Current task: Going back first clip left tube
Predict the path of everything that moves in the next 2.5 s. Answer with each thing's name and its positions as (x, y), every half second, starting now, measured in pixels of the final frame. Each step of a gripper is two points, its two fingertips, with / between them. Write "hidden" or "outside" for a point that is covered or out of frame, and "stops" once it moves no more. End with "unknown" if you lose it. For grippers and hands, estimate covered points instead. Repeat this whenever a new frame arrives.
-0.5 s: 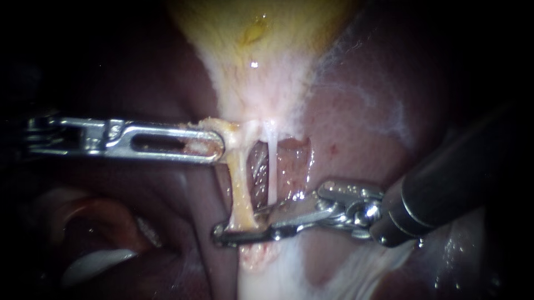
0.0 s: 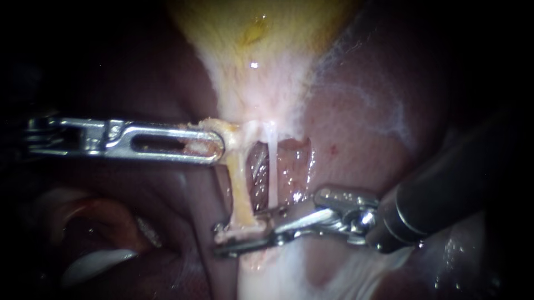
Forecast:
yellowish tube (cystic duct): (239, 182) (239, 181) (239, 181) (240, 181) (244, 180) (253, 180)
left gripper: (225, 148)/(223, 142) (225, 148)/(222, 142) (224, 148)/(222, 142) (225, 147)/(223, 141) (233, 145)/(230, 139) (249, 143)/(246, 137)
right gripper: (217, 228)/(216, 251) (227, 212)/(224, 249) (258, 189)/(257, 234) (301, 160)/(303, 211) (322, 146)/(325, 198) (323, 146)/(326, 198)

